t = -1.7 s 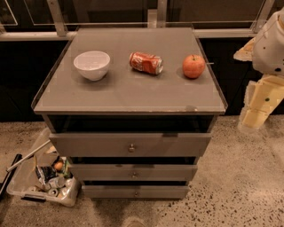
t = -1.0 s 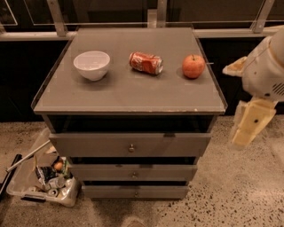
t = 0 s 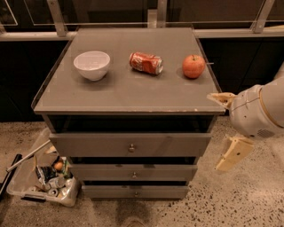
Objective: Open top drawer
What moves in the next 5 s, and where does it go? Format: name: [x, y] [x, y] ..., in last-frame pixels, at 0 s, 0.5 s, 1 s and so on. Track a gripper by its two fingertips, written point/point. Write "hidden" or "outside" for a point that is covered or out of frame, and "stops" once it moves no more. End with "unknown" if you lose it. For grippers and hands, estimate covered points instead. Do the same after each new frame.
robot gripper: [207, 96]/[218, 172] [198, 101]/[207, 173] [193, 105]/[198, 173] [189, 108]/[192, 173] [188, 108]/[189, 174] [188, 109]/[189, 176] [189, 113]/[191, 180] [187, 117]/[189, 181] [182, 118]/[182, 178] [177, 117]/[175, 173] [174, 119]/[171, 171]

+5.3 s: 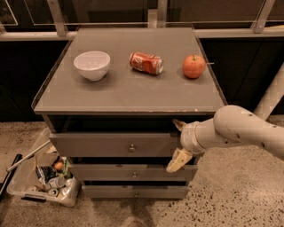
gray top drawer: [130, 137] [130, 137] [130, 137] [130, 138] [130, 141] [129, 143] [130, 144] [130, 144] [130, 145] [130, 147] [129, 149]
robot gripper: [173, 120]/[168, 171] [175, 119]/[169, 168] [172, 124]/[167, 163] [170, 129]/[166, 152] [168, 135]/[166, 150] [167, 141]/[167, 155] [168, 141]/[167, 156] [168, 141]/[167, 160] [167, 142]/[166, 172] [170, 143]/[167, 177] [171, 150]/[168, 172]

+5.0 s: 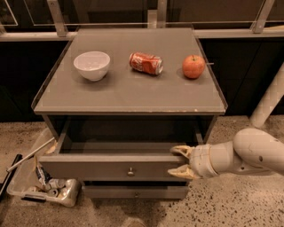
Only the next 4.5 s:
gray top drawer: [129, 149] [129, 151] [129, 152] [129, 152] [129, 153] [129, 154] [128, 156] [128, 159] stops
robot gripper: [171, 150]/[168, 172] [169, 154]/[169, 170] [170, 155]/[169, 172] [169, 155]/[169, 175] [167, 156]/[169, 187] [169, 155]/[172, 200] [167, 162]/[168, 183] [168, 169]/[169, 186] [168, 168]/[169, 185] [168, 167]/[170, 195]

